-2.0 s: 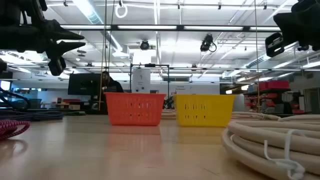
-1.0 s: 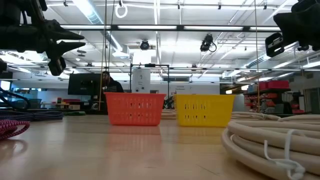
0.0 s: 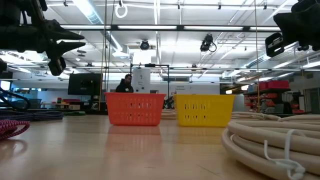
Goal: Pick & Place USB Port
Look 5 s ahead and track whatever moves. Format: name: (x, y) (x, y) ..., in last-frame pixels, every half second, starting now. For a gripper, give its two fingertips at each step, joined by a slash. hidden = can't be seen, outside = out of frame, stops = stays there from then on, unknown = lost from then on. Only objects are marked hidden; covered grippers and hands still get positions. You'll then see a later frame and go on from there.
robot's left gripper: (85, 45)/(84, 39) (86, 45)/(85, 40) (88, 50)/(88, 45) (87, 53)/(87, 49) (86, 50)/(87, 46) (85, 52)/(86, 48) (86, 50)/(87, 46) stops
robot's right gripper: (277, 18)/(276, 20) (277, 18)/(276, 20) (258, 11)/(257, 13) (252, 23)/(252, 24) outside outside (219, 29)/(220, 30) (222, 60)/(225, 60) (240, 81)/(242, 83) (241, 87)/(245, 89) (246, 97)/(250, 99)

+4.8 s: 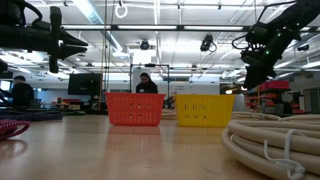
coiled beige cable: (254, 117) (254, 117) (254, 117) (254, 117) (254, 117) (253, 117) (250, 117) (248, 117) stops
robot's right gripper: (243, 89)/(247, 90) (242, 94)/(247, 96) (240, 93)/(246, 95) (242, 98)/(246, 99) (243, 104)/(247, 105) (244, 108)/(249, 109) (250, 117)/(256, 119) (235, 112)/(239, 116) (237, 108)/(241, 110) (245, 113)/(248, 114) (236, 103)/(240, 104)

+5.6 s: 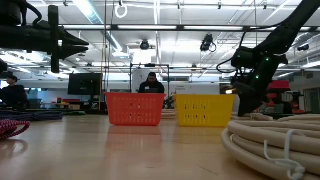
coiled beige cable: (247, 118) (238, 104) (216, 70) (201, 53) (195, 57) (189, 60) (190, 69) (187, 79) (184, 86) (182, 88) (178, 89)
yellow plastic basket: (204, 110) (204, 110) (204, 110) (204, 110) (204, 110) (204, 110) (204, 110) (204, 110) (203, 110) (201, 110) (197, 110)
robot's right gripper: (239, 118)/(243, 119) (239, 117)/(239, 117) (202, 56)/(202, 57) (184, 30)/(185, 32) (170, 39)/(170, 40) (172, 47)/(172, 48) (175, 61)/(175, 63) (171, 71)/(172, 72) (169, 76)/(171, 79) stops

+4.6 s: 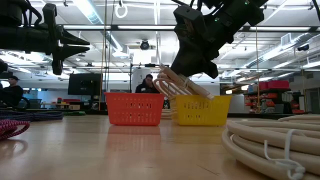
coiled beige cable: (182, 89) (177, 89) (174, 91) stops
robot's right gripper: (169, 77)/(172, 80) (167, 71)/(171, 77) (168, 56)/(172, 63) (169, 69)/(173, 74) (159, 79)/(163, 83) (177, 88)/(180, 89) (175, 105)/(182, 106) (178, 108)/(185, 109) (173, 106)/(181, 109) (170, 115)/(179, 118) (174, 118)/(175, 118)

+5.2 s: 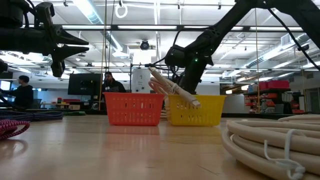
coiled beige cable: (173, 115) (163, 100) (164, 74) (170, 68) (173, 62) (178, 58) (181, 64) (183, 76) (184, 79) (187, 83) (187, 83)
robot's right gripper: (175, 117)/(175, 117) (173, 93)/(174, 93) (183, 66)/(183, 66) (189, 56)/(189, 56) (197, 47)/(197, 47) (204, 42)/(204, 42) (212, 58)/(212, 58) (210, 65)/(210, 65) (207, 65)/(209, 66) (215, 71)/(218, 73) (269, 82)/(271, 82)

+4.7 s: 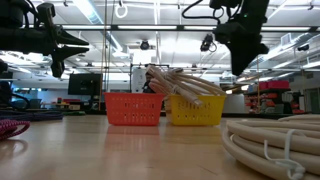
coiled beige cable: (309, 122) (309, 122) (309, 122) (309, 123) (309, 123) (296, 110) (250, 65) (215, 38) (203, 38) (196, 44) (192, 49)
robot's right gripper: (234, 76)/(238, 77) (279, 78)/(283, 79) (313, 89)/(319, 94) (319, 113)/outside (315, 131)/outside (287, 114)/(287, 114) (227, 49)/(227, 50) (203, 20)/(203, 21) (186, 18)/(186, 19) (185, 20)/(185, 20) (180, 35)/(180, 35)

